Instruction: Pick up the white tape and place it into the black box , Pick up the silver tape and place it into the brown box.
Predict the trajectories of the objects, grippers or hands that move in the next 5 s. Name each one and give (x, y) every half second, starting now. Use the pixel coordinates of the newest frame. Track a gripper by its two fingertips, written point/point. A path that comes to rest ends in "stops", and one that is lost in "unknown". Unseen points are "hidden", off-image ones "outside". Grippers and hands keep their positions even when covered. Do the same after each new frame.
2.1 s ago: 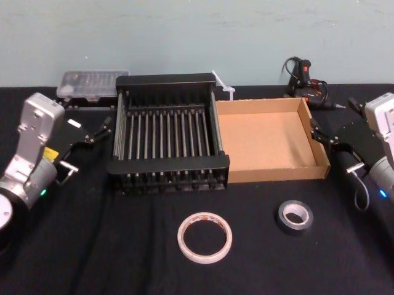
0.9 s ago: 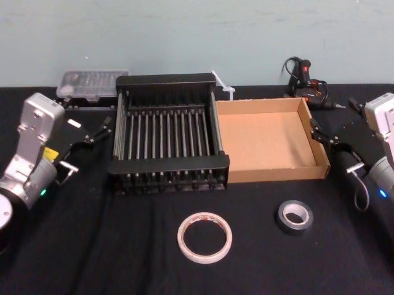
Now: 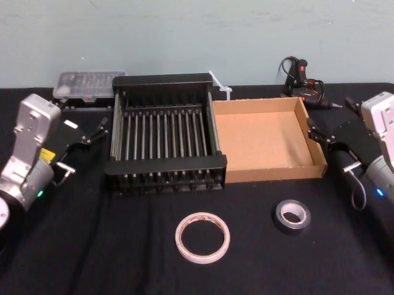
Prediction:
robot's right gripper: (313, 119)/(348, 101) (313, 119)/(348, 101) (313, 119)/(348, 101) (311, 120)/(347, 102) (311, 132)/(347, 114) (321, 151)/(357, 133) (323, 178)/(357, 161) (314, 199)/(346, 184) (302, 208)/(333, 192) (294, 209)/(324, 193) (294, 211)/(324, 194)

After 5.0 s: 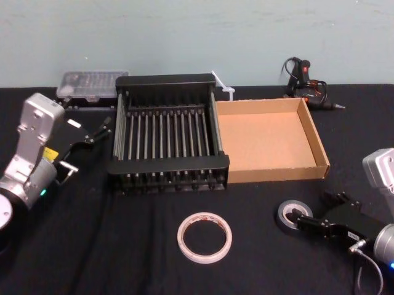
silver tape roll: (294, 218) (294, 218) (297, 217) (302, 217) (301, 210) (304, 183) (304, 159) (297, 150) (289, 142) (280, 133) (277, 128)
robot's right gripper: (294, 211)/(324, 194) (294, 210)/(323, 195) (301, 206)/(317, 198) (308, 204)/(313, 201) (309, 202)/(314, 199) (314, 176)/(319, 173) (317, 146)/(322, 144) (310, 138)/(315, 136) (300, 129)/(305, 127) (291, 121)/(295, 119) (285, 115)/(290, 114)

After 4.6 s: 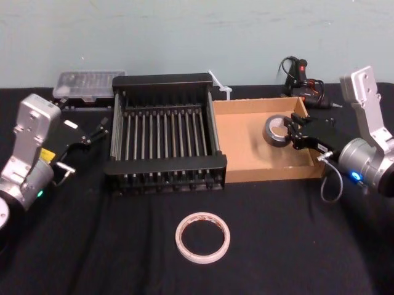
silver tape roll: (278, 131) (277, 128) (276, 134) (275, 143) stops
robot's right gripper: (289, 119)/(294, 117) (284, 115)/(289, 113) (282, 115)/(291, 112) (275, 118)/(297, 109) (272, 120)/(302, 108) (270, 118)/(300, 106) (270, 126)/(300, 110) (274, 144)/(302, 125) (263, 171)/(289, 152) (253, 190)/(277, 169) (241, 200)/(264, 176)

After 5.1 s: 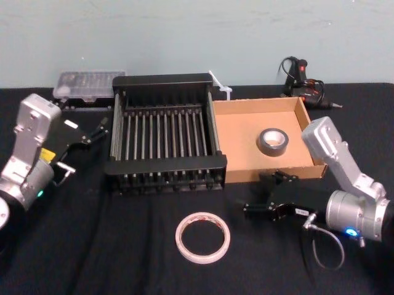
robot's right gripper: (238, 202)/(261, 178) (226, 210)/(248, 184) (214, 215)/(236, 187) (206, 222)/(227, 193) (202, 223)/(223, 194) (202, 224)/(223, 196) (203, 226)/(224, 197) (204, 226)/(224, 197) (206, 221)/(220, 201) (212, 214)/(217, 208) (214, 213)/(217, 209)

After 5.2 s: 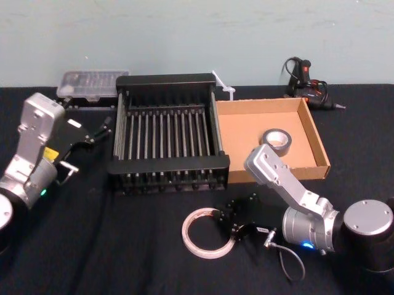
white tape roll: (209, 233) (207, 228) (205, 224) (205, 216) (211, 196) (218, 176) (219, 153) (215, 132) (198, 119) (183, 114) (177, 111)
robot's right gripper: (214, 212)/(217, 209) (214, 210)/(217, 206) (213, 203)/(215, 199) (210, 195)/(213, 191) (217, 177)/(219, 173) (229, 154)/(232, 151) (237, 129)/(240, 126) (230, 113)/(233, 110) (211, 99)/(214, 96) (195, 96)/(198, 93) (185, 94)/(188, 91)

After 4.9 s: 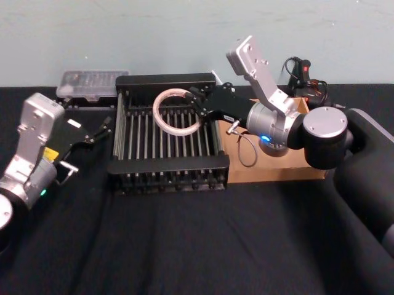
white tape roll: (177, 112) (174, 109) (176, 132) (176, 139) stops
robot's right gripper: (187, 94)/(190, 91) (183, 92)/(186, 89) (182, 93)/(187, 88) (175, 98)/(191, 83) (172, 102)/(196, 79) (175, 98)/(200, 76) (191, 90)/(219, 68) (217, 88)/(247, 68) (237, 94)/(270, 77) (246, 108)/(280, 93) (251, 119)/(286, 104)

